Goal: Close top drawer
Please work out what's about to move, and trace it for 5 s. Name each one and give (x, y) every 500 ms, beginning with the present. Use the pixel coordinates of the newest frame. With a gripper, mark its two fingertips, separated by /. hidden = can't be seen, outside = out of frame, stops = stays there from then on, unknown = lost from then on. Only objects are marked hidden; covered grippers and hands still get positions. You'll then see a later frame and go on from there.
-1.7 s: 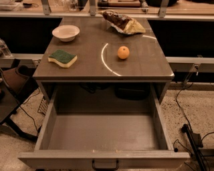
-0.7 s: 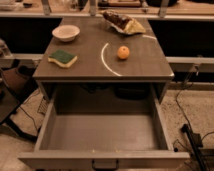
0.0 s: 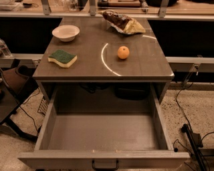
gray top drawer with black handle: (104, 123) (104, 123) (104, 123) (104, 123) (104, 123) (104, 119) (104, 116) (104, 113) (104, 106) (104, 92) (104, 82)
white robot gripper with yellow fingers: outside outside outside outside outside (137, 161)/(149, 161) (134, 156)/(145, 156) (130, 151)/(142, 151) (124, 141)/(135, 141) (117, 127)/(127, 126) (114, 122)/(124, 119)

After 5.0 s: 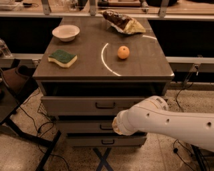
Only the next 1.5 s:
white robot gripper with yellow fingers: (114, 122)/(124, 119) (111, 116)/(121, 114) (110, 112)/(120, 110) (110, 109)/(120, 107)

